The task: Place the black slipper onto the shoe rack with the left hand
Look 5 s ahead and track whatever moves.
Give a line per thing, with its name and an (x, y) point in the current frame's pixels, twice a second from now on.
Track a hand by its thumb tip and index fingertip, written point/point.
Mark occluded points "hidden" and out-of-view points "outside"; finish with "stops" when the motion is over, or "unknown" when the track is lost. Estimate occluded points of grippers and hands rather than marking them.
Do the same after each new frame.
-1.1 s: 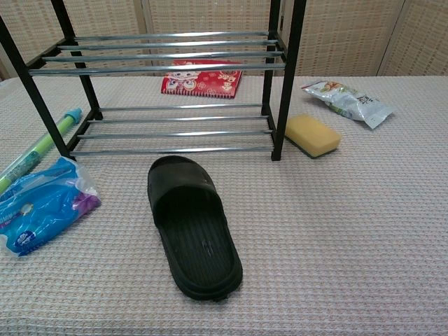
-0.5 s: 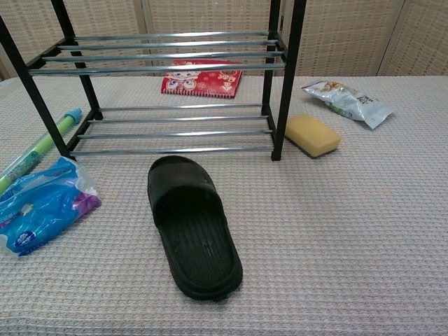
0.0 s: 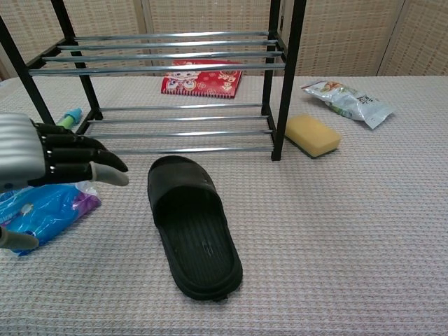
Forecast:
black slipper: (193, 227) (193, 227) (193, 227) (193, 227) (193, 227) (193, 227) (195, 228) (197, 226) (185, 209) (178, 171) (179, 140)
five-fingered robot hand: (36, 243)/(127, 181) (105, 255)/(209, 221) (142, 270)/(248, 254) (157, 272)/(254, 260) (160, 267)/(247, 253) (161, 264)/(243, 248) (166, 268)/(240, 249) (167, 266)/(242, 247) (152, 250)/(228, 231) (148, 213)/(221, 197) (158, 179)/(221, 166)

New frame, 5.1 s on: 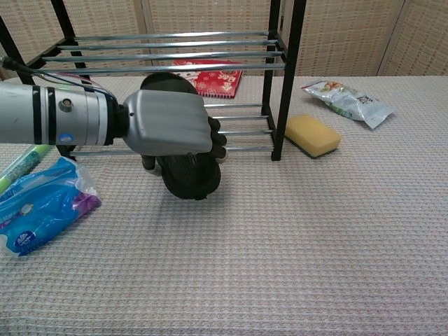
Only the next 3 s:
black slipper: (180, 134) (174, 136) (172, 138) (172, 137) (171, 133) (168, 127) (167, 125)
five-fingered robot hand: (160, 172)/(221, 160) (150, 157)/(211, 146) (135, 163)/(203, 147) (121, 183)/(187, 166) (113, 190)/(174, 173) (107, 181)/(167, 162) (97, 181)/(159, 160)

